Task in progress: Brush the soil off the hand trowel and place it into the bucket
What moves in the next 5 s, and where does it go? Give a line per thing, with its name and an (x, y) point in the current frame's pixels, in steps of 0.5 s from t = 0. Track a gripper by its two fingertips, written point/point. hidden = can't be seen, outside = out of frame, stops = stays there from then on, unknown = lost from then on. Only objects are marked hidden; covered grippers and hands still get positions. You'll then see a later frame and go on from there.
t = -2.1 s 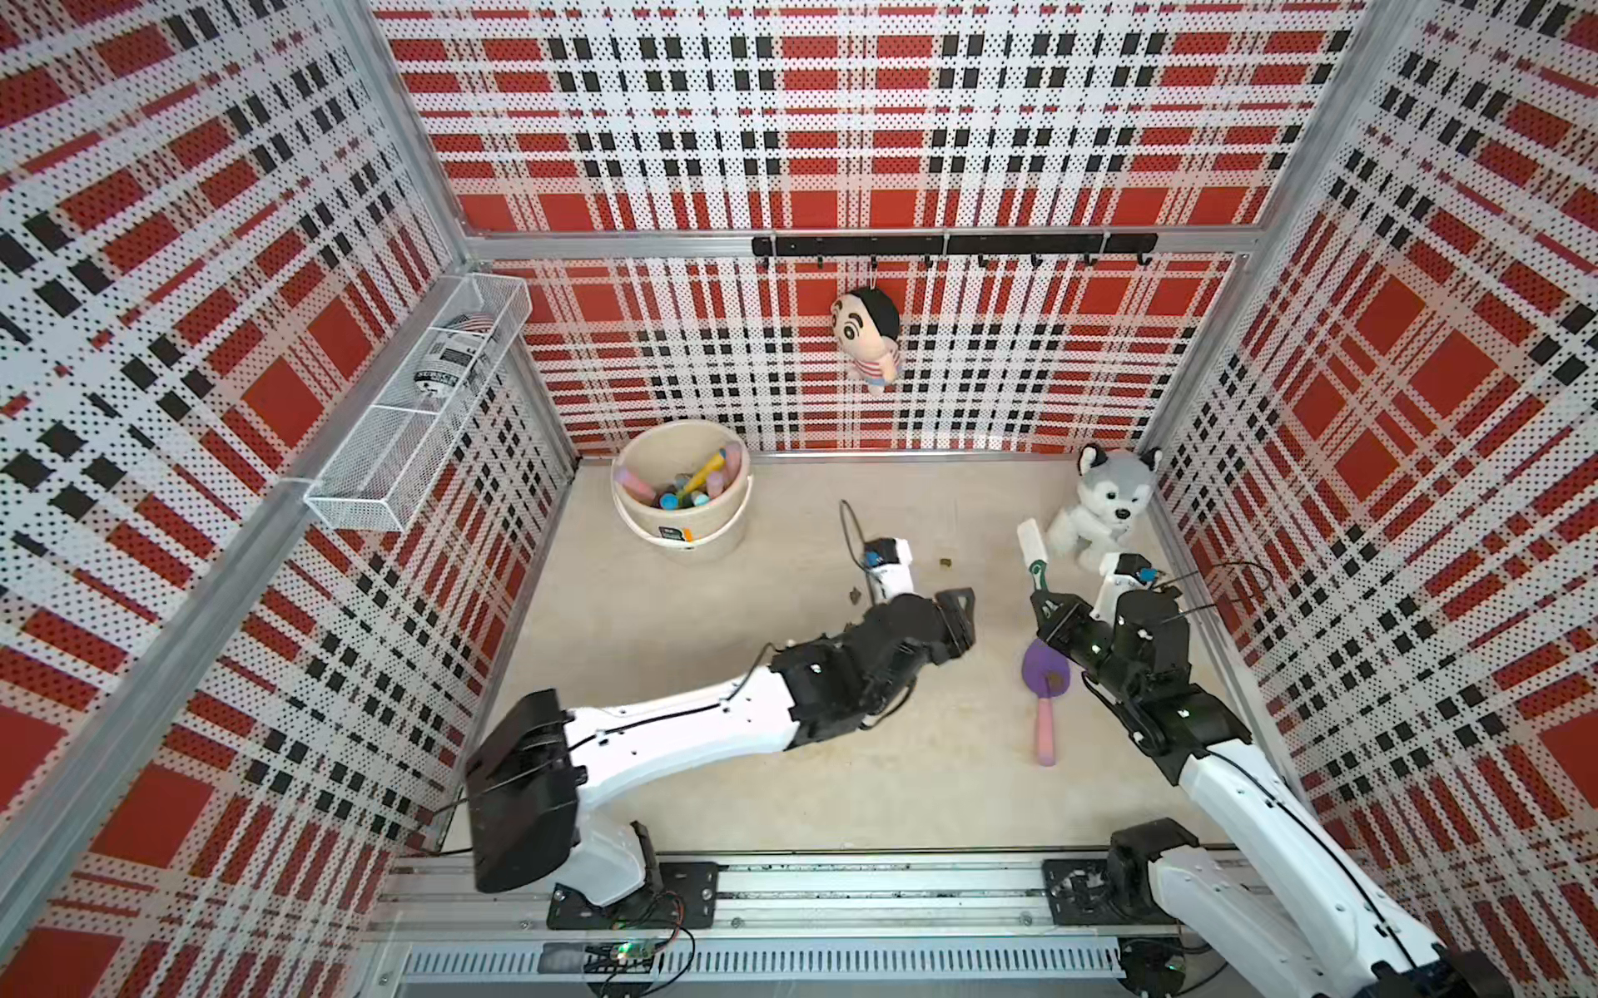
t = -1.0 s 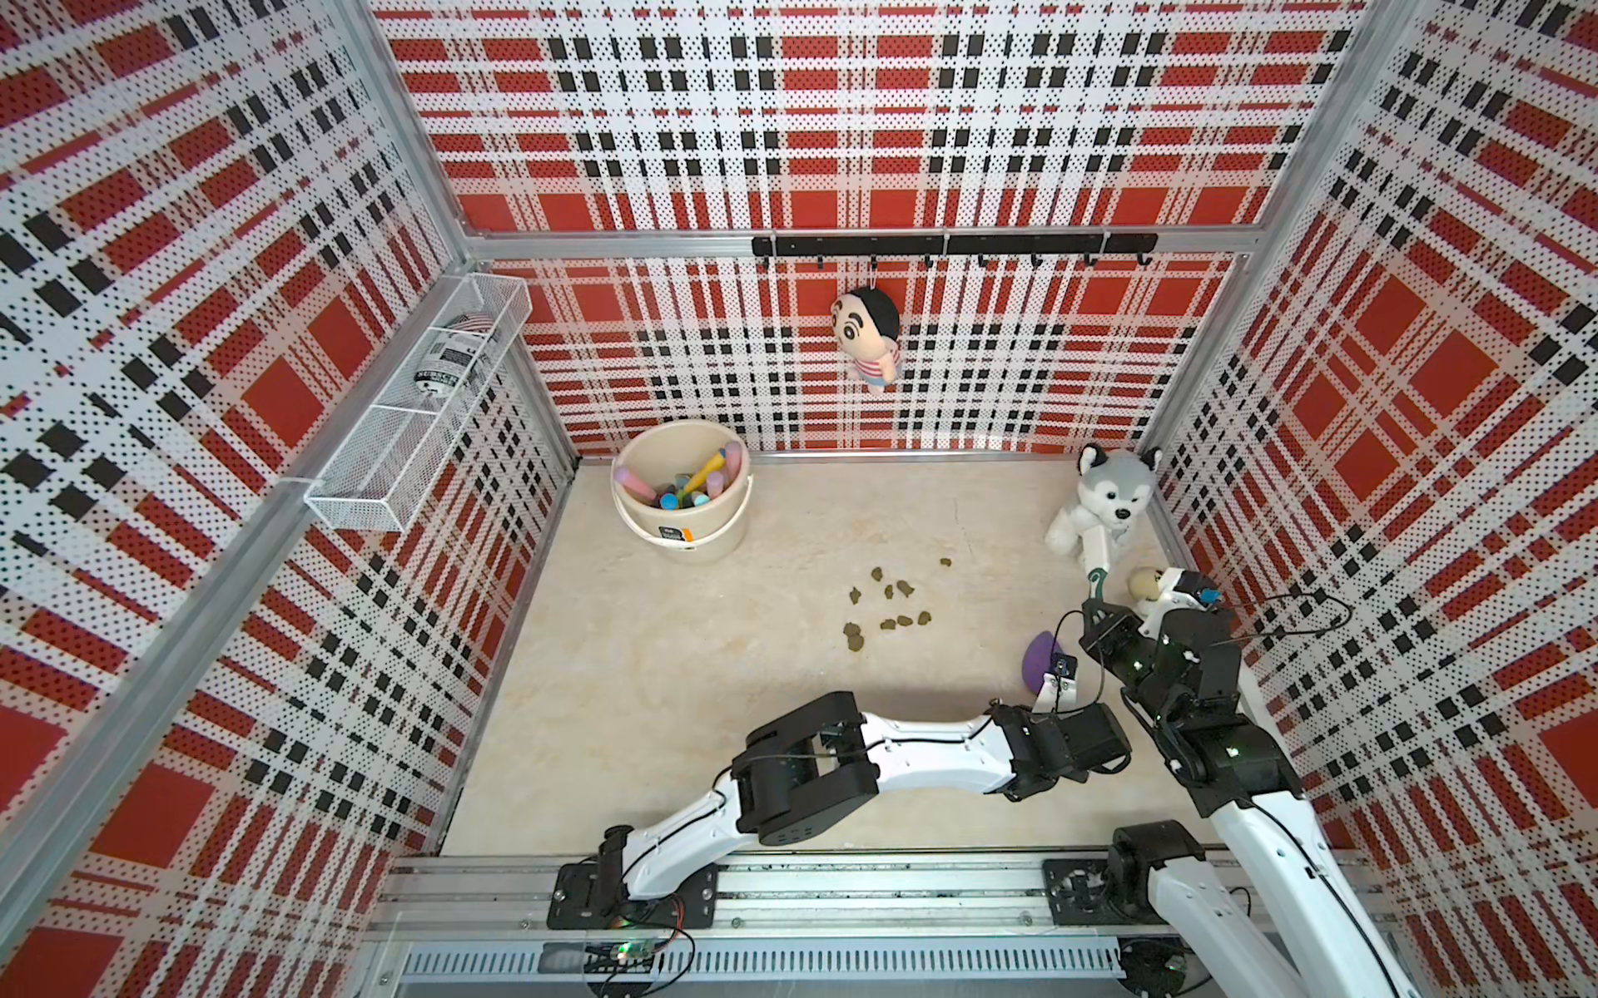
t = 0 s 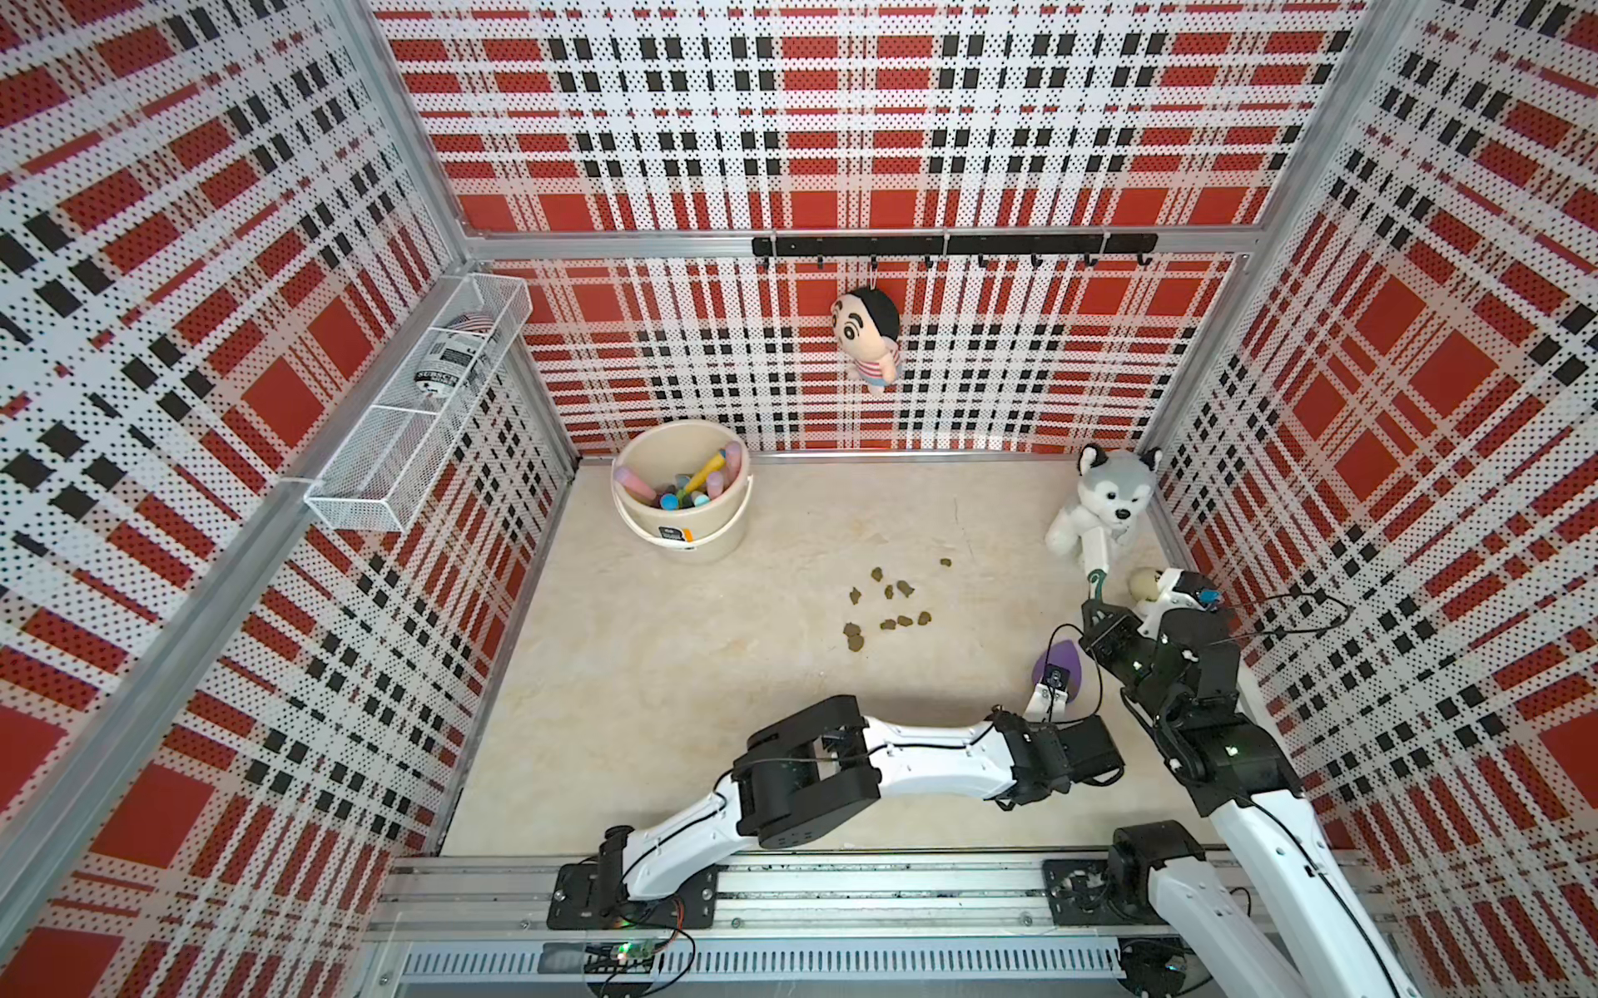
purple hand trowel with pink handle: (1061, 694) (969, 655) (876, 617) (839, 606) (837, 614) (834, 621) (836, 614) (822, 604) (814, 611) (807, 618) (805, 624)
white brush with green handle: (1096, 574) (1016, 582) (936, 590) (895, 608) (892, 613) (886, 606) (874, 621) (929, 574) (897, 608) (864, 642) (869, 634)
robot's left gripper: (1030, 736)/(1048, 743) (959, 699)/(977, 706) (830, 657)/(847, 660) (811, 656)/(828, 660) (809, 662)/(825, 665) (806, 666)/(823, 669) (807, 664)/(824, 668) (793, 652)/(810, 655) (778, 655)/(796, 657) (780, 673)/(797, 675) (785, 669)/(802, 671)
robot's right gripper: (1089, 604)/(1095, 609) (1078, 600)/(1084, 604) (991, 602)/(993, 603) (918, 645)/(920, 645) (921, 644)/(924, 644) (916, 639)/(919, 639) (909, 649)/(911, 649) (949, 617)/(954, 615) (895, 681)/(899, 672) (886, 679)/(886, 672) (912, 646)/(912, 640)

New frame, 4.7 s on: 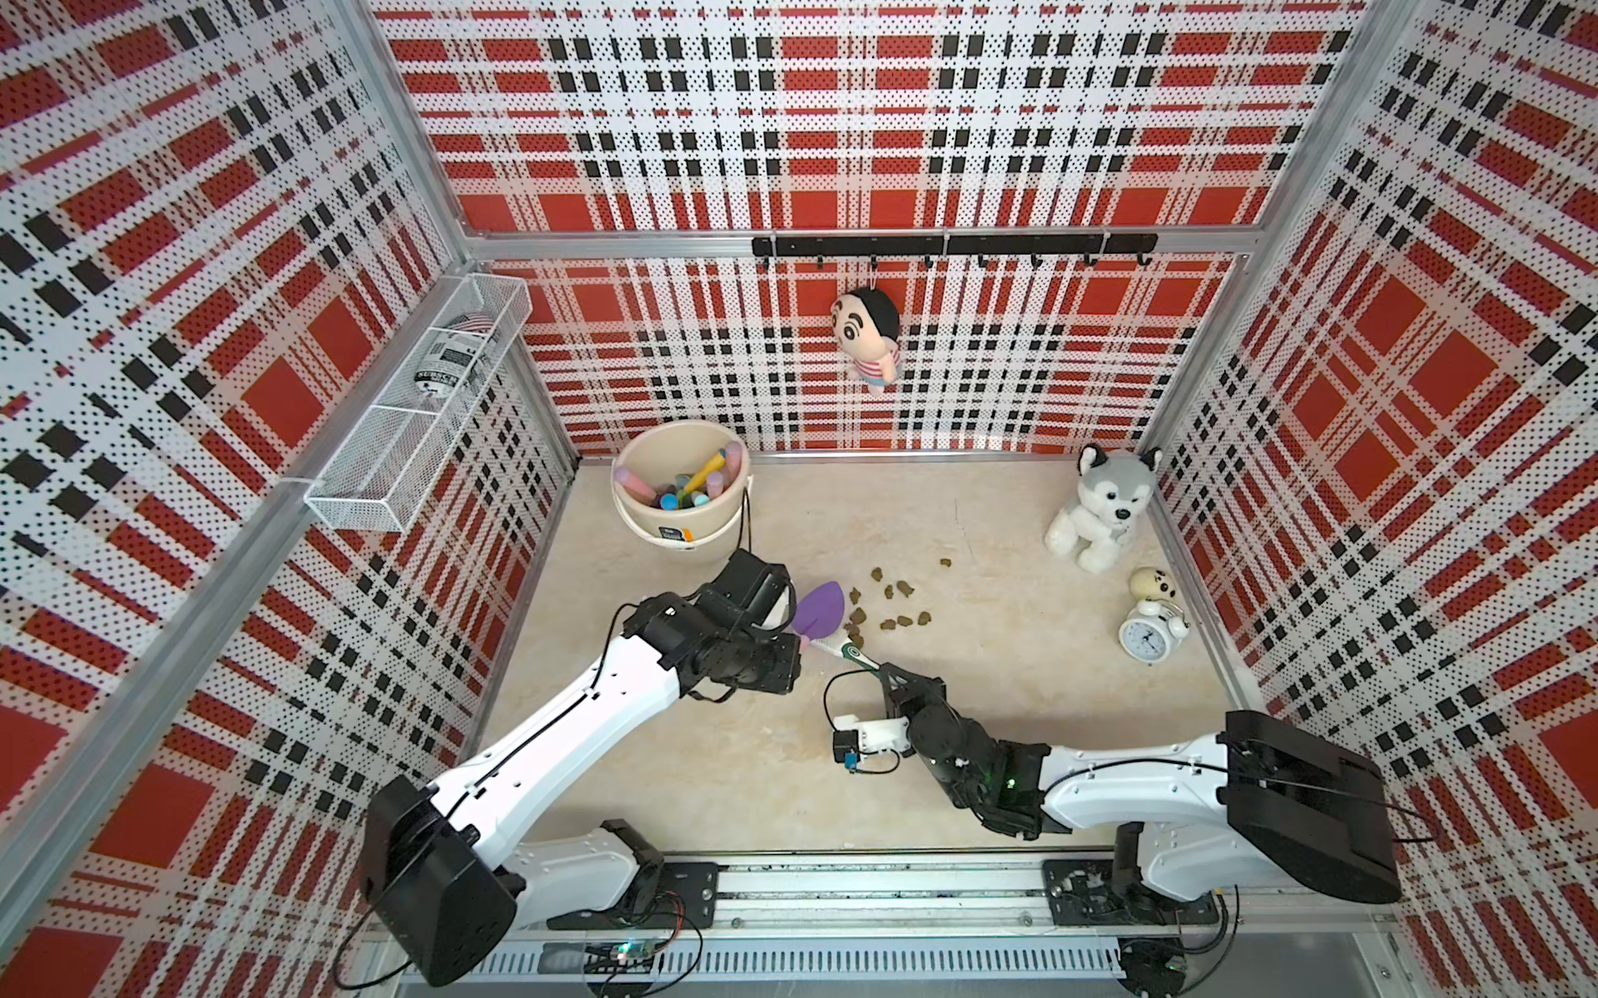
purple hand trowel with pink handle: (804, 621) (806, 625) (809, 623) (807, 624) (800, 618) (797, 603) (802, 593) (788, 531) (747, 416) (688, 438) (682, 455)
white brush with green handle: (851, 656) (881, 619) (862, 648) (868, 633) (866, 596) (840, 590) (850, 591) (900, 557) (924, 549) (937, 551) (944, 554)
robot's left gripper: (782, 672)/(799, 674) (781, 675)/(798, 677) (787, 675)/(803, 678) (784, 672)/(801, 674) (765, 671)/(782, 673) (772, 648)/(789, 651) (773, 648)/(790, 650) (784, 598)/(801, 597) (756, 456)/(764, 444) (730, 481)/(728, 467) (707, 480)/(699, 453)
robot's right gripper: (886, 671)/(885, 665) (925, 639)/(926, 633) (882, 676)/(881, 671) (890, 657)/(889, 652) (895, 636)/(898, 628) (877, 629)/(881, 625) (877, 624)/(880, 624) (925, 586)/(928, 586) (944, 594)/(948, 593) (954, 596)/(958, 596) (956, 599)/(960, 599)

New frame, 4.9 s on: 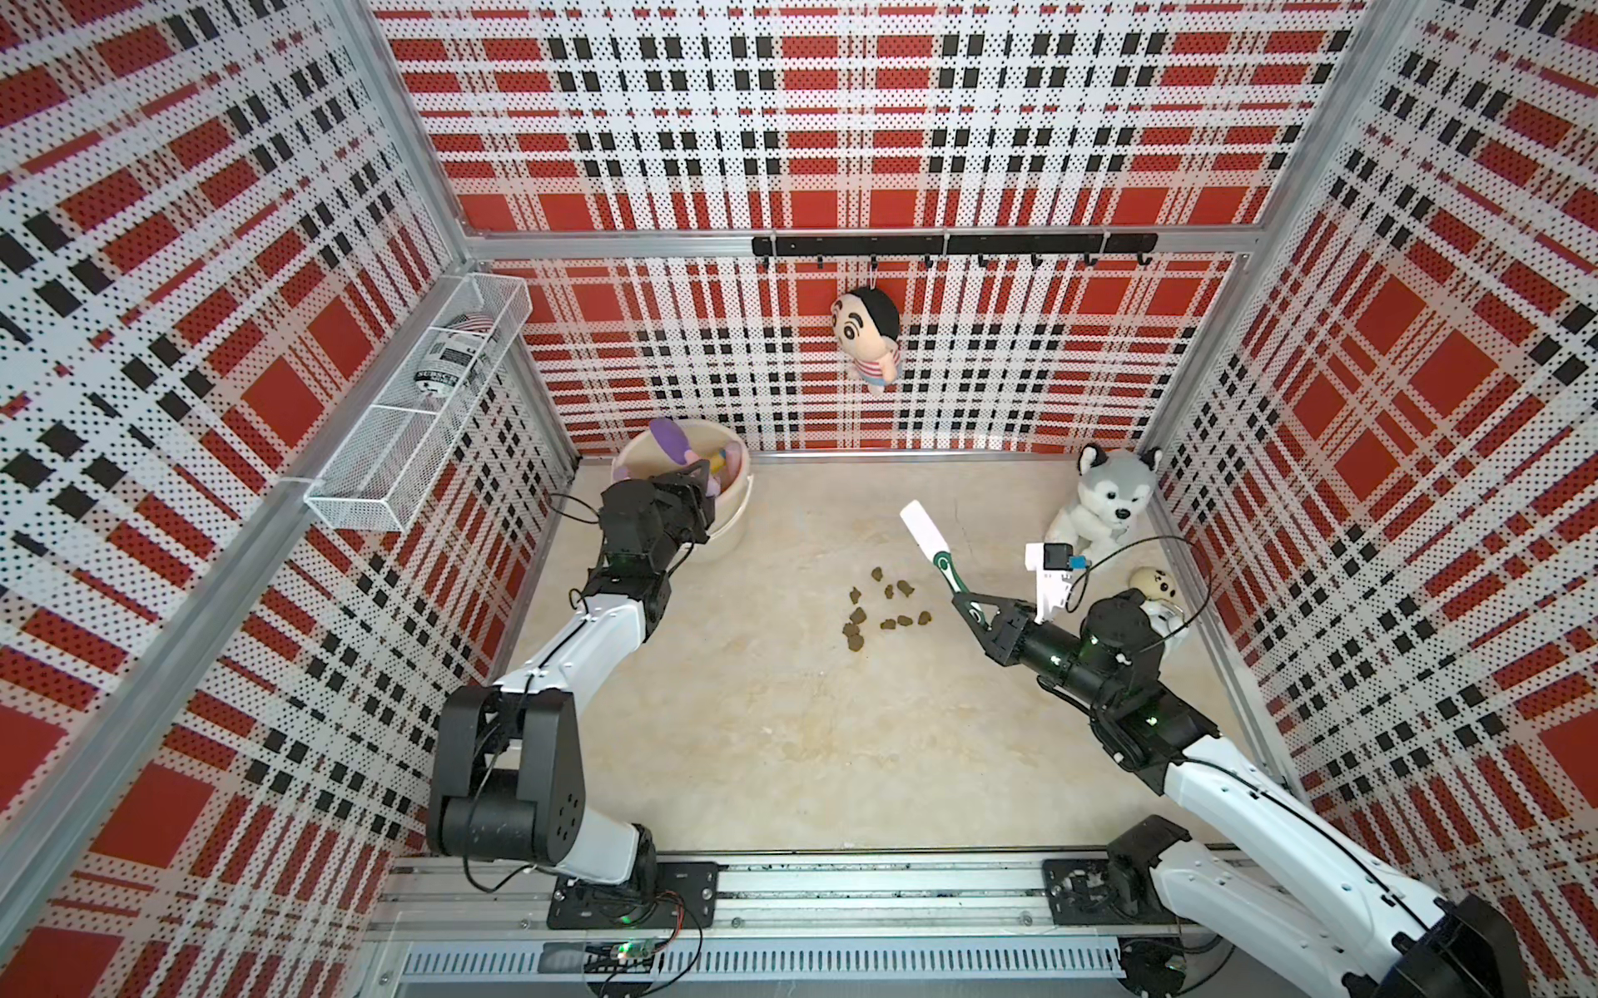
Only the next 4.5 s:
white brush with green handle: (939, 551) (965, 566) (986, 596) (991, 626) (977, 632) stops
robot's left gripper: (710, 478)/(705, 462) (703, 479)/(697, 434) (702, 503)/(746, 473) (601, 588)/(647, 549) (571, 599)/(622, 562) (592, 602)/(651, 575) (590, 584)/(650, 563) (589, 546)/(646, 534) (611, 558)/(670, 550) (618, 584)/(680, 574)
robot's right gripper: (956, 598)/(960, 599) (960, 602)/(965, 602) (1006, 617)/(1012, 620) (995, 642)/(1008, 652) (1054, 575)/(1093, 593) (1058, 603)/(1108, 610) (1060, 574)/(1123, 581) stops

